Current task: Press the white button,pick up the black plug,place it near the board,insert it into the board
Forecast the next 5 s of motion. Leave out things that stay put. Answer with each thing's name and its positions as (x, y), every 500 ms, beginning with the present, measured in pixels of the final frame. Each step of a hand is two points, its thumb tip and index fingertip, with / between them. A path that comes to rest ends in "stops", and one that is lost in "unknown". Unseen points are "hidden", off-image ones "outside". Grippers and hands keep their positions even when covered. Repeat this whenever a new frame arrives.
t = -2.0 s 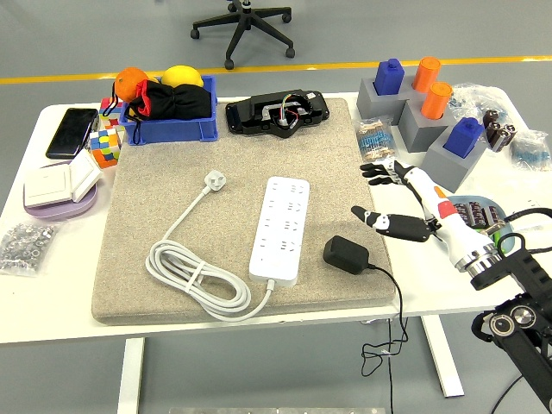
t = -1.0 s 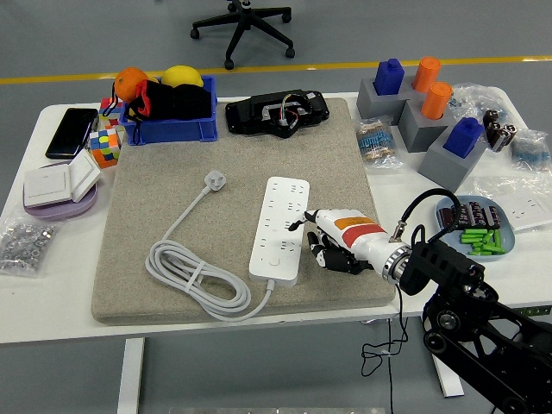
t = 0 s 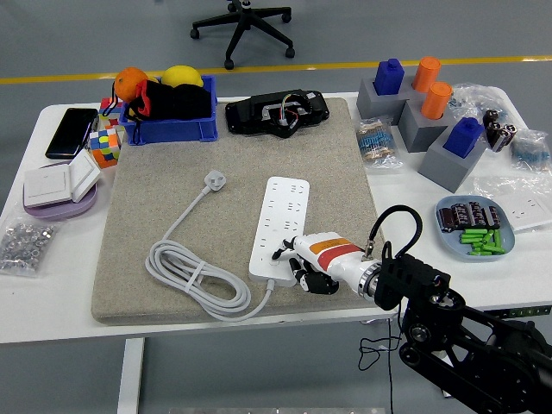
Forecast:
black plug adapter: hidden hidden hidden (348, 256) (348, 256) (348, 256) (348, 256) (345, 255) (334, 243) (313, 233) (301, 238)
white and black robot hand: (292, 260)/(273, 258) (293, 261)/(274, 259) (289, 253)/(270, 249) (292, 227)/(272, 207) (323, 258)/(333, 196) (337, 271)/(348, 220) (342, 274)/(344, 233) (342, 274)/(340, 236) (331, 262)/(329, 225) (311, 252)/(307, 214) (300, 256)/(294, 219)
human hand on the left: outside outside outside (34, 74)/(29, 79) (158, 117)/(154, 135) (278, 178)/(273, 184) stops
human hand on the right: outside outside outside (237, 99)/(263, 109) (294, 81)/(302, 85) (290, 94)/(309, 95) stops

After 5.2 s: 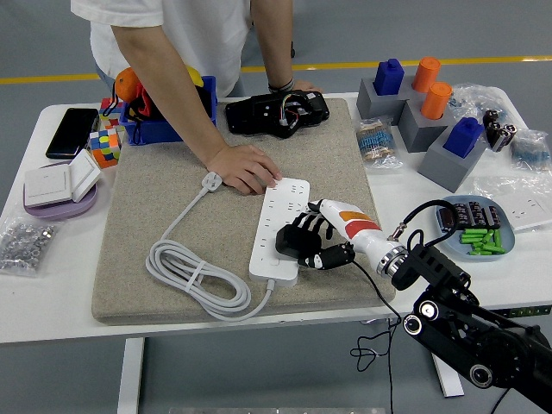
white and black robot hand: (298, 261)/(292, 224) (298, 259)/(292, 222) (302, 261)/(296, 223) (299, 263)/(294, 225) (299, 261)/(294, 223) (299, 260)/(294, 222) (295, 260)/(289, 223) (290, 260)/(285, 221) (279, 258)/(278, 209) (284, 258)/(283, 205) (293, 274)/(295, 227)

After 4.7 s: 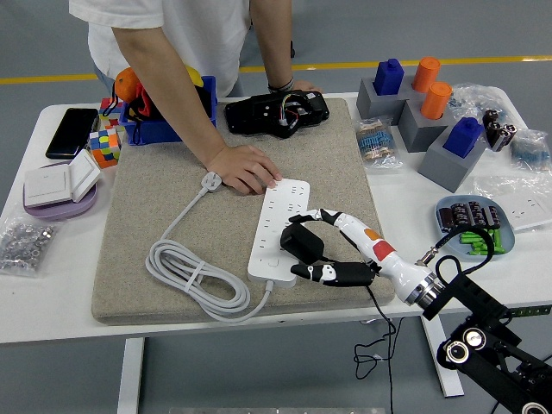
black plug adapter: (302, 243) (302, 243) (302, 243) (293, 242) (287, 240) (292, 241) stops
white and black robot hand: (292, 269)/(290, 219) (293, 277)/(299, 233) (290, 274)/(296, 232) (278, 278)/(282, 236) (267, 276)/(266, 238) (263, 277)/(260, 241) (261, 279)/(258, 243) (254, 290)/(250, 254) (253, 285)/(247, 247) (268, 255)/(264, 215) (333, 209)/(338, 174)
human hand on the left: (280, 179)/(273, 186) (280, 179)/(273, 186) (280, 179)/(273, 186) (279, 179)/(273, 186) (285, 168)/(254, 212) (275, 185)/(250, 246) (273, 188)/(249, 253) (274, 188)/(250, 254) (274, 188)/(250, 254) (222, 153)/(204, 204) (17, 16)/(17, 4)
human hand on the right: (289, 94)/(309, 95) (289, 94)/(309, 95) (289, 94)/(309, 95) (289, 94)/(309, 95) (289, 94)/(309, 95) (289, 94)/(309, 95) (289, 94)/(309, 95) (289, 94)/(309, 95) (289, 94)/(309, 95) (288, 94)/(309, 95) (247, 87)/(269, 89)

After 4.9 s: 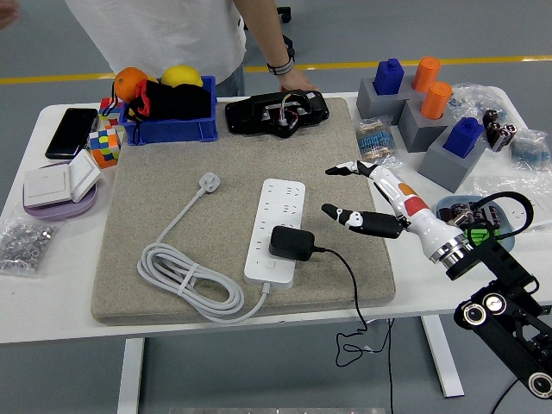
white and black robot hand: (323, 207)/(327, 172) (372, 216)/(382, 185) (394, 222)/(406, 195) (395, 226)/(408, 199) (397, 223)/(411, 196) (401, 218)/(415, 190) (406, 214)/(422, 186) (408, 209)/(422, 181) (409, 207)/(422, 181) (412, 206)/(424, 180) (416, 203)/(428, 178)
human hand on the right: (285, 94)/(309, 95) (95, 58)/(112, 64) outside outside outside outside outside outside outside outside outside

